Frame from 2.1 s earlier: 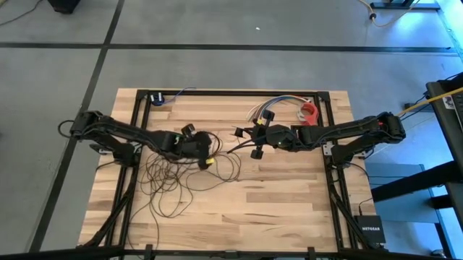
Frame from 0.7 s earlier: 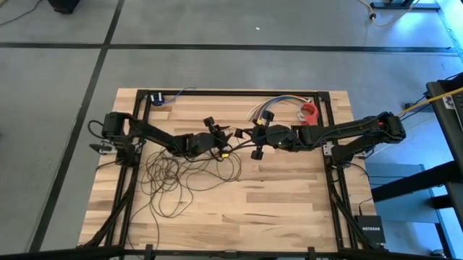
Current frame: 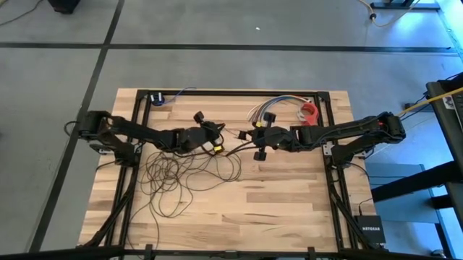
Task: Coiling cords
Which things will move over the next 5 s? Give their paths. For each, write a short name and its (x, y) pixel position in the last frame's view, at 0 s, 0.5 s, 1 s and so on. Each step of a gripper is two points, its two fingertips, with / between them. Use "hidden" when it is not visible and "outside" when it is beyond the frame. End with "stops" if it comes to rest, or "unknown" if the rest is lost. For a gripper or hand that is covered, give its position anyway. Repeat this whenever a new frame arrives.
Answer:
black power adapter: (242, 135) (240, 130) (234, 123) (228, 125) (227, 127) (228, 125) (234, 123) (239, 125) (244, 133) (243, 133) (234, 121)
robot's left gripper: (226, 127)/(226, 127) (232, 136)/(232, 136) (235, 140)/(235, 140) (237, 140)/(237, 140) (237, 141)/(237, 141) (236, 141)/(236, 141) (235, 141)/(235, 142) (234, 141)/(234, 141) (226, 131)/(226, 131) (228, 136)/(228, 136) (235, 142)/(235, 142)
robot's right gripper: (248, 132)/(248, 132) (246, 129)/(246, 128) (240, 120)/(240, 120) (234, 124)/(234, 123) (233, 124)/(233, 124) (232, 122)/(232, 122) (240, 120)/(240, 120) (246, 116)/(246, 116) (246, 133)/(246, 133) (251, 128)/(251, 128) (241, 118)/(241, 117)

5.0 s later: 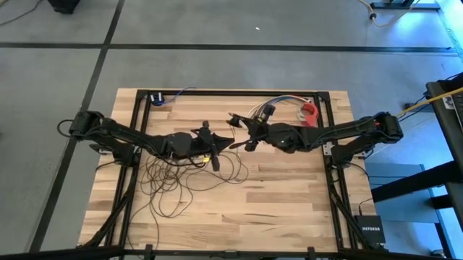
black power adapter: (234, 121) (230, 126) (229, 127) (230, 128) (234, 131) (237, 134) (241, 142) (244, 145) (243, 134) (241, 126) (240, 127)
robot's left gripper: (235, 142)/(235, 142) (241, 144)/(241, 144) (241, 140)/(241, 140) (234, 134)/(234, 134) (232, 135)/(232, 135) (232, 136)/(232, 136) (228, 134)/(228, 134) (228, 137)/(228, 137) (233, 145)/(233, 145) (232, 148)/(232, 148) (229, 135)/(232, 140)
robot's right gripper: (241, 118)/(241, 117) (237, 123)/(237, 123) (235, 121)/(235, 121) (236, 126)/(236, 126) (240, 129)/(240, 129) (243, 129)/(243, 129) (247, 138)/(247, 137) (250, 144)/(250, 143) (251, 126)/(251, 126) (247, 123)/(247, 123) (247, 123)/(247, 123)

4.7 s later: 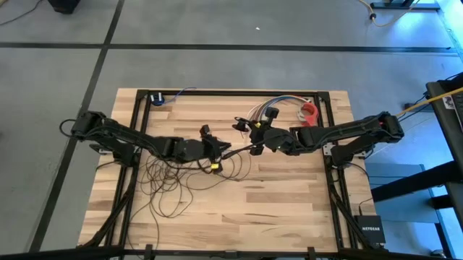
black power adapter: (241, 126) (239, 128) (239, 131) (239, 135) (239, 139) (238, 132) (237, 125) (228, 126) (229, 126) (233, 124) (235, 124)
robot's left gripper: (231, 143)/(231, 144) (235, 133)/(239, 140) (239, 130)/(242, 137) (238, 135)/(238, 135) (229, 130)/(229, 130) (226, 134)/(226, 134) (233, 142)/(233, 142) (239, 141)/(239, 141) (235, 134)/(235, 134) (233, 135)/(233, 135) (236, 139)/(236, 140)
robot's right gripper: (247, 122)/(247, 122) (246, 124)/(246, 124) (246, 124)/(246, 124) (245, 124)/(245, 124) (245, 134)/(245, 134) (251, 134)/(251, 134) (245, 120)/(245, 120) (233, 122)/(233, 122) (235, 123)/(235, 122) (240, 122)/(241, 122) (242, 121)/(242, 121)

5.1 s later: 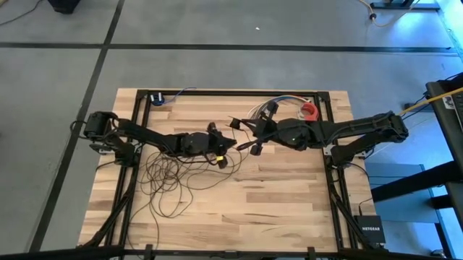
black power adapter: (235, 124) (234, 125) (234, 125) (240, 138) (252, 143) (253, 133) (248, 140) (253, 134) (240, 133) (236, 133) (245, 142)
robot's left gripper: (237, 141)/(237, 142) (249, 142)/(250, 149) (249, 143)/(250, 146) (236, 134)/(236, 135) (233, 137)/(233, 138) (236, 149)/(236, 149) (227, 137)/(227, 137) (233, 146)/(233, 146) (244, 149)/(244, 149) (241, 140)/(241, 140) (236, 138)/(237, 138)
robot's right gripper: (242, 121)/(242, 121) (241, 122)/(241, 121) (241, 122)/(241, 122) (246, 134)/(246, 134) (258, 138)/(258, 138) (260, 129)/(260, 129) (255, 134)/(255, 134) (260, 129)/(260, 129) (244, 129)/(244, 129) (242, 129)/(242, 129) (250, 143)/(250, 143)

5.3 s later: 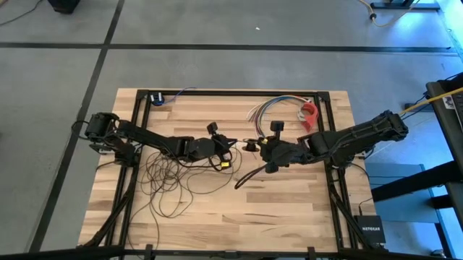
black power adapter: (250, 147) (252, 140) (250, 134) (249, 134) (249, 134) (249, 134) (250, 135) (250, 136) (244, 134) (236, 133) (229, 135)
robot's left gripper: (236, 139)/(236, 139) (238, 141)/(238, 141) (242, 147)/(242, 147) (236, 138)/(238, 144) (242, 135)/(244, 141) (247, 135)/(249, 141) (243, 133)/(243, 133) (237, 129)/(237, 129) (239, 136)/(239, 136) (244, 145)/(244, 145) (242, 150)/(243, 150)
robot's right gripper: (257, 143)/(257, 143) (259, 135)/(259, 135) (256, 128)/(256, 128) (256, 129)/(256, 129) (256, 129)/(256, 129) (256, 129)/(256, 129) (256, 129)/(256, 129) (258, 133)/(258, 133) (258, 132)/(259, 131) (244, 130)/(244, 130) (235, 131)/(235, 131)

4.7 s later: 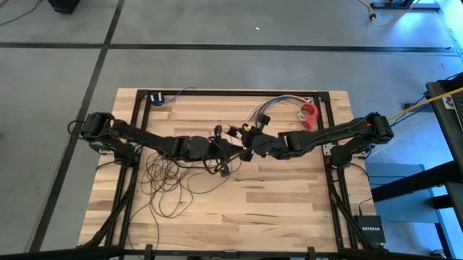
black power adapter: (233, 132) (227, 136) (226, 136) (239, 113) (246, 100) (246, 100) (246, 101) (246, 102) (246, 103) (246, 104) (245, 110)
robot's left gripper: (244, 149)/(244, 149) (240, 149)/(240, 149) (241, 144)/(241, 144) (242, 129)/(243, 137) (233, 121)/(235, 130) (228, 116)/(230, 124) (225, 113)/(228, 121) (239, 118)/(241, 126) (246, 117)/(248, 124) (246, 119)/(247, 120) (235, 110)/(235, 111)
robot's right gripper: (239, 129)/(239, 129) (234, 135)/(234, 134) (234, 130)/(234, 130) (248, 109)/(248, 109) (252, 95)/(252, 95) (252, 97)/(253, 96) (253, 98)/(253, 98) (252, 99)/(252, 99) (252, 99)/(252, 99) (252, 99)/(252, 99) (251, 107)/(251, 107)

